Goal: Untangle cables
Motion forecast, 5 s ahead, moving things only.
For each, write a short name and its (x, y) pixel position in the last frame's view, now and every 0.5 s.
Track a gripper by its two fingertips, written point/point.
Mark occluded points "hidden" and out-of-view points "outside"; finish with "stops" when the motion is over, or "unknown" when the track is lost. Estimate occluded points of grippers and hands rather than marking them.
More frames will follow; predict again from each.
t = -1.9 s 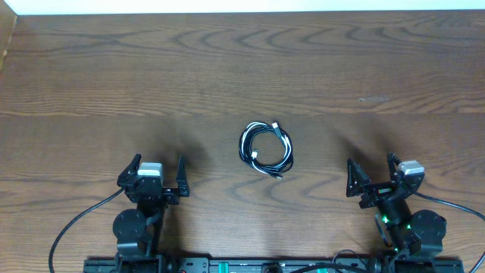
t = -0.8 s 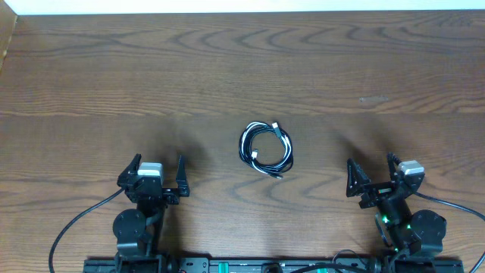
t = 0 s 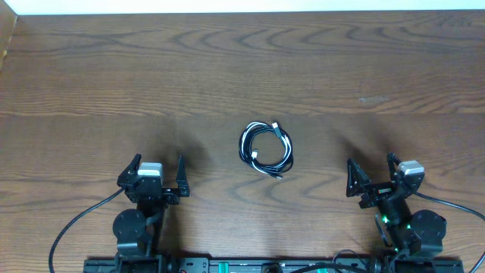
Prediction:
white cable: (264, 146) (264, 146) (264, 146) (264, 146) (264, 146) (264, 146) (265, 145) (263, 140) (257, 129) (254, 121) hidden
short black cable: (267, 149) (267, 149) (267, 149) (267, 149) (267, 149) (267, 149) (267, 149) (266, 143) (261, 129) (258, 119) hidden
long black cable: (267, 150) (267, 150) (267, 150) (267, 150) (267, 150) (267, 150) (267, 150) (267, 143) (262, 129) (261, 119) (306, 107)
robot's left gripper: (141, 155)/(181, 157) (141, 155)/(181, 157) (141, 155)/(180, 156) (136, 136)/(176, 135) (154, 135)/(191, 131) (169, 139)/(202, 134) (171, 135)/(204, 130) (170, 129)/(203, 126) (177, 132)/(202, 129) (230, 124)/(243, 126) (232, 122)/(252, 126)
robot's right gripper: (350, 159)/(385, 155) (356, 156)/(393, 155) (362, 153)/(399, 153) (365, 126)/(404, 126) (315, 104)/(350, 101) (271, 152)/(297, 135) (256, 169)/(271, 150) (255, 159)/(258, 155) (240, 138)/(240, 138) (242, 115)/(242, 115) (300, 74)/(302, 73)

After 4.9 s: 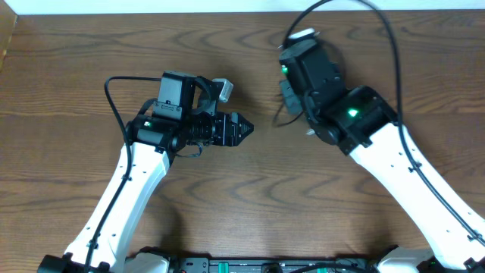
white cable: hidden (298, 136) (311, 143) (321, 149) (321, 139) (322, 90) (337, 52) (414, 52) (468, 76) hidden hidden
short black cable: hidden (296, 118) (295, 115) (295, 114) (295, 113) (294, 111) stops
long black cable: (307, 100) (305, 133) (303, 134) (301, 134) (301, 134) (300, 132) (300, 130) stops
robot's left gripper: (232, 124)/(252, 128) (234, 116)/(257, 125) (218, 128)/(244, 134) (207, 132)/(236, 137) (206, 134)/(235, 138) stops
robot's right gripper: (303, 73)/(303, 73) (275, 102)/(310, 82) (324, 86)/(366, 88) (311, 138)/(349, 139) (295, 130)/(314, 138) (298, 101)/(298, 101) outside outside outside outside outside

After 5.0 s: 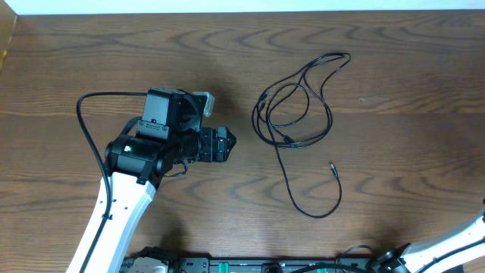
short black cable: (294, 107) (294, 107) (294, 107) (294, 107) (294, 107) (294, 107) (295, 107) (295, 107) (296, 96) (295, 100) (285, 132)
robot's left gripper: (205, 137)/(234, 140) (205, 137)/(234, 140) (201, 136)/(231, 139) (189, 133)/(221, 134) stops
robot's right gripper: outside outside (404, 77)/(435, 91) (321, 72)/(353, 63) (320, 57)/(349, 63) (319, 71)/(337, 79) (325, 81)/(334, 86) (323, 82)/(323, 82) (318, 38)/(318, 38) outside outside

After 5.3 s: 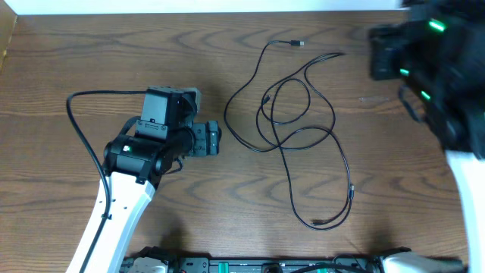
short black cable: (286, 135) (286, 135) (286, 135) (286, 135) (285, 135) (293, 95) (304, 41) hidden (480, 123) (462, 155) hidden
robot's left gripper: (187, 131)/(219, 132) (141, 120)/(170, 104) (125, 129)/(153, 110) (125, 131)/(154, 113) (126, 133)/(155, 115) (126, 134)/(155, 116) (127, 137)/(157, 120) (131, 138)/(160, 121) (141, 135)/(168, 122) (153, 135)/(182, 125) (153, 135)/(182, 125)
robot's right gripper: (363, 35)/(386, 33) (287, 124)/(311, 103) (257, 159)/(261, 128) (254, 163)/(254, 137) (253, 150)/(253, 150) (252, 108)/(252, 108) outside outside outside outside outside

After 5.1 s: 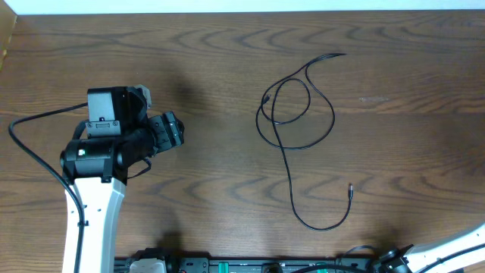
robot's left gripper: (153, 135)/(182, 125) (160, 135)/(189, 127) (160, 135)/(189, 126) (154, 126)/(184, 116) (154, 134)/(186, 122) stops
robot's right gripper: outside outside outside (449, 50)/(481, 67) (364, 102)/(391, 91) (360, 117)/(382, 101) (374, 107)/(374, 107) (415, 89)/(415, 89) outside outside outside

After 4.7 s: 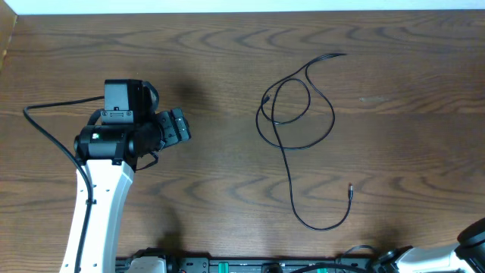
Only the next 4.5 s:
robot's left gripper: (154, 135)/(186, 123) (154, 136)/(187, 124) (154, 136)/(187, 124) (155, 130)/(187, 119) (154, 140)/(186, 128) (146, 138)/(181, 126) stops
robot's right gripper: outside outside outside outside (365, 67)/(396, 72) (303, 102)/(336, 94) (259, 116)/(289, 104) (252, 130)/(278, 113) (254, 122)/(268, 114) (262, 120)/(262, 120)

